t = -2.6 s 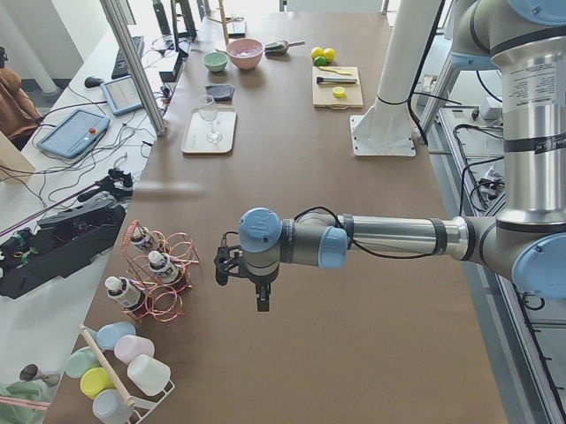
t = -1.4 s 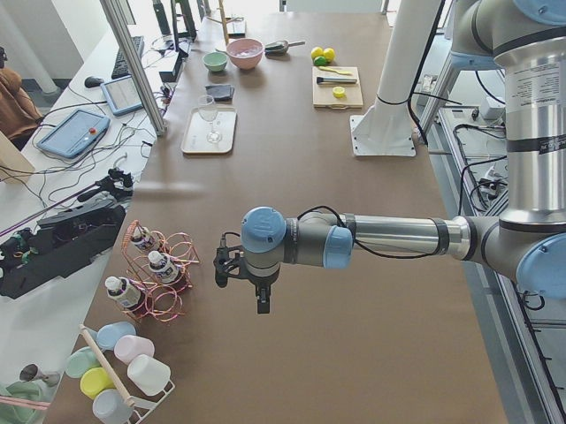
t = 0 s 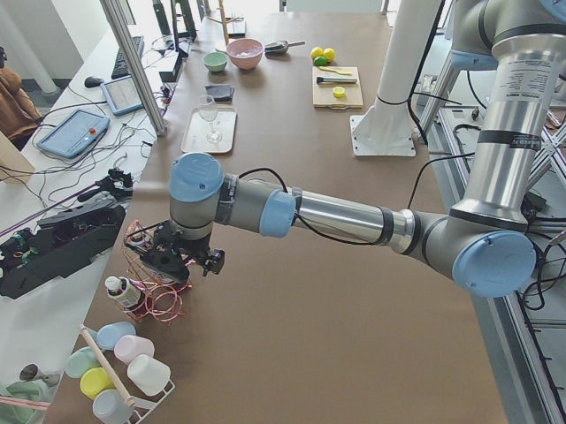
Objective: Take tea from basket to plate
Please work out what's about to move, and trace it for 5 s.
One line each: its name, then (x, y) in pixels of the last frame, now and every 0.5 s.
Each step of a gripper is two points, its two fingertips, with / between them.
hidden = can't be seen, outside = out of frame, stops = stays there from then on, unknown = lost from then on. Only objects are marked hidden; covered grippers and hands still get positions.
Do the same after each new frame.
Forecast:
copper wire basket: (159, 274) (159, 274) (159, 274) (159, 274) (159, 274) (159, 274) (159, 274) (159, 274) (159, 269) (158, 261) (198, 215)
tea bottle with white cap: (148, 242) (148, 242) (148, 242) (148, 242) (148, 242) (148, 242) (148, 242) (148, 242) (146, 237) (144, 230) (184, 186)
tea bottle with white cap: (167, 270) (167, 270) (167, 270) (167, 270) (167, 270) (167, 270) (167, 270) (167, 270) (166, 264) (165, 254) (205, 208)
tea bottle with white cap: (128, 296) (128, 296) (128, 296) (128, 296) (128, 296) (128, 296) (128, 296) (128, 296) (128, 291) (126, 282) (170, 232)
robot's left gripper: (205, 274)/(171, 256) (160, 260)/(121, 248) (143, 246)/(103, 237) (145, 242)/(107, 234) (146, 246)/(110, 239) (145, 246)/(112, 238) (142, 244)/(116, 238) (137, 245)/(117, 240) (130, 244)/(121, 242) (123, 222)/(114, 220) (162, 171)/(153, 169)
robot's right gripper: (282, 8)/(284, 1) (282, 8)/(284, 1) (282, 8)/(283, 0) (282, 8)/(284, 1) (282, 8)/(284, 1) (282, 7)/(283, 0) (282, 7)/(283, 0) (282, 7)/(283, 0) (282, 6)/outside (275, 5)/outside (266, 0)/outside

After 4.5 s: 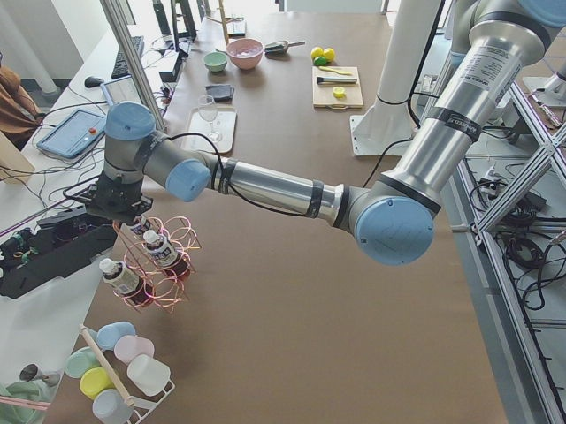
copper wire basket: (158, 261) (198, 214) (228, 177) (251, 146) (271, 121) (275, 118) (279, 115) (283, 113) stops
tea bottle with white cap: (144, 230) (184, 185) (213, 152) (235, 125) (254, 102) (259, 100) (264, 99) (269, 97) (270, 99) stops
tea bottle with white cap: (165, 254) (206, 208) (235, 171) (258, 140) (278, 113) (283, 111) (287, 108) (290, 106) (292, 108) stops
tea bottle with white cap: (126, 282) (170, 231) (205, 193) (233, 161) (257, 134) (262, 130) (267, 126) (272, 123) stops
robot's left gripper: (123, 222)/(114, 219) (162, 170)/(154, 168) (217, 123)/(210, 121) (247, 100)/(240, 99) (264, 77)/(258, 77) (275, 64)/(269, 64) (280, 69)/(274, 68) (276, 72)/(270, 71) (278, 75)/(273, 74) (281, 75)/(275, 74) (282, 78)/(276, 77)
robot's right gripper: (275, 5)/outside (266, 0)/outside (261, 2)/outside (265, 1)/outside outside (277, 4)/outside (273, 12)/(255, 4) (270, 23)/(251, 15) (272, 32)/(254, 30) (277, 41)/(259, 41) (278, 53)/(260, 52)

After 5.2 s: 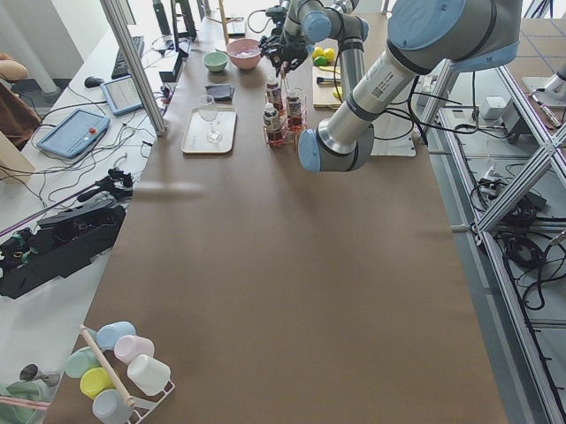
copper wire basket: (286, 114) (286, 114) (286, 114) (286, 114) (286, 114) (286, 114) (286, 113) (284, 113) (281, 113) (279, 112) (262, 128)
tea bottle with white cap: (275, 97) (275, 97) (275, 97) (275, 97) (275, 98) (272, 91) (268, 79) (258, 71) (241, 69) (223, 67) (215, 77)
tea bottle with white cap: (294, 110) (294, 110) (294, 110) (294, 110) (294, 110) (294, 110) (294, 110) (293, 110) (290, 109) (287, 108) (272, 124)
tea bottle with white cap: (273, 125) (273, 124) (273, 124) (273, 123) (273, 123) (273, 123) (273, 122) (272, 122) (269, 123) (265, 124) (248, 141)
robot's left gripper: (282, 79)/(277, 78) (282, 80)/(277, 79) (284, 79)/(279, 78) (284, 77)/(279, 76) (285, 76)/(280, 75) (285, 75)/(280, 74) (285, 75)/(280, 74) (286, 75)/(281, 74) (286, 75)/(281, 74) (278, 72)/(273, 71) (257, 88)/(251, 87)
robot's right gripper: (279, 56)/(260, 56) (280, 67)/(261, 64) (278, 74)/(259, 70) (276, 80)/(259, 76) (275, 83)/(262, 80) (272, 81)/(266, 80) (269, 66)/(262, 65) (258, 36)/(250, 35) (240, 21)/(234, 20) (215, 38)/(210, 35) (206, 61)/(202, 57)

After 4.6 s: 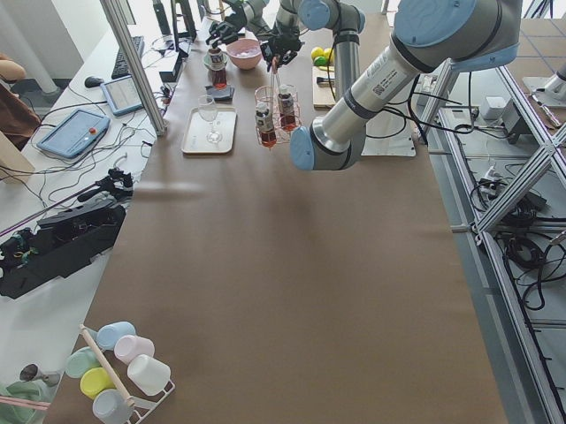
copper wire basket: (278, 112) (256, 135) (238, 157) (210, 187) (182, 209) (153, 232) (150, 246) (153, 254) (156, 258) (160, 260) (161, 261)
tea bottle with white cap: (218, 66) (214, 81) (211, 90) hidden hidden (214, 102) stops
tea bottle with white cap: (287, 108) (265, 131) (247, 154) (218, 184) (189, 206) (161, 229) (158, 240) (162, 247) (166, 252) (172, 255) (173, 256)
tea bottle with white cap: (264, 125) (241, 148) (218, 170) (186, 202) (154, 226) (123, 251) (119, 265) (123, 273) (127, 278) (133, 282) (134, 283)
robot's left gripper: (274, 74)/(268, 73) (249, 96)/(243, 95) (227, 118)/(221, 116) (189, 148)/(182, 146) (144, 183)/(136, 180) (120, 206)/(111, 204) (116, 210)/(108, 207) (119, 215)/(111, 212) (123, 220)/(113, 216) (139, 220)/(106, 210) (173, 219)/(141, 206)
robot's right gripper: (211, 45)/(206, 42) (205, 66)/(201, 62) (203, 74)/(199, 70) (207, 78)/(203, 74) (210, 81)/(206, 77) (211, 80)/(206, 75) (212, 74)/(202, 63) (212, 64)/(200, 54) (209, 59)/(199, 50) (214, 47)/(209, 40) (239, 37)/(240, 33)

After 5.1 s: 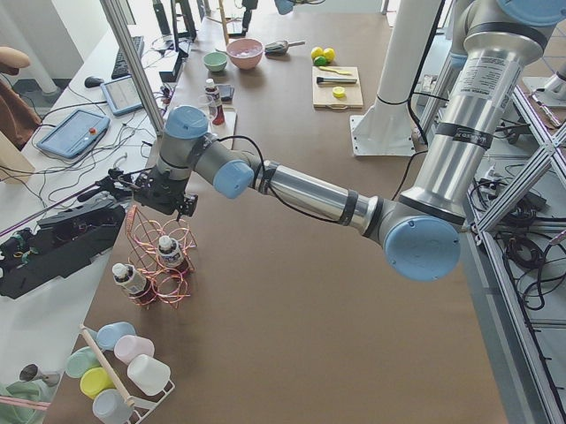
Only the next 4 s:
robot's left gripper: (177, 220)/(146, 205) (216, 238)/(194, 215) (221, 251)/(212, 224) (222, 253)/(223, 226) (234, 273)/(238, 245) (246, 288)/(248, 259) (247, 287)/(247, 256) (251, 290)/(252, 259) (250, 291)/(253, 261)
robot's right gripper: (242, 36)/(244, 32) (264, 31)/(269, 27) (282, 20)/(287, 14) (294, 14)/(296, 8) stops

